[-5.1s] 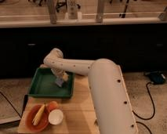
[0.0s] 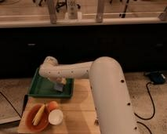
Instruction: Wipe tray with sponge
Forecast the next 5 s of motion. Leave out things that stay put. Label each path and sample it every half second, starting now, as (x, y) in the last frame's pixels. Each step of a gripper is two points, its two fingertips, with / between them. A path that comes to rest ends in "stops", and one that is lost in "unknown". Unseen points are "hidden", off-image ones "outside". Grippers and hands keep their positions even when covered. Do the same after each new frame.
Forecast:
blue sponge: (59, 87) (59, 87) (59, 87) (59, 87) (60, 87) (60, 87) (60, 87) (60, 87) (61, 86) (61, 83) (59, 81)
robot's right gripper: (60, 85)/(58, 85) (60, 85)/(58, 85) (60, 85)/(58, 85) (60, 85)/(59, 85) (60, 85)/(58, 85) (60, 85)/(59, 85) (60, 85)/(59, 85) (60, 85)/(59, 85) (61, 84)/(59, 84) (63, 81)/(62, 81) (58, 80)/(57, 80)

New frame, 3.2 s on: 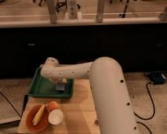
blue sponge: (60, 87) (61, 87) (62, 85) (60, 82) (56, 83) (57, 89) (61, 84) (61, 81) (57, 84) (61, 87) (66, 85)
robot's right gripper: (60, 85)/(59, 85) (60, 85)/(59, 85) (62, 83)/(60, 83) (63, 79)/(61, 80) (55, 82)/(54, 82) (56, 89)/(54, 89) (63, 85)/(61, 85) (62, 79)/(60, 80) (54, 85)/(53, 85) (60, 88)/(59, 88) (67, 84)/(65, 85)

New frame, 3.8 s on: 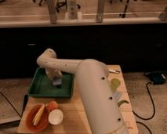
blue sponge: (57, 82) (57, 88) (66, 86) (64, 84) (57, 87) (58, 88) (65, 83) (59, 82) stops
robot's right gripper: (56, 81)/(55, 82) (56, 87)/(54, 88) (66, 86)/(64, 86) (64, 83)/(63, 83) (54, 87)/(52, 88) (57, 90)/(56, 90) (65, 82)/(63, 83) (58, 81)/(57, 82) stops

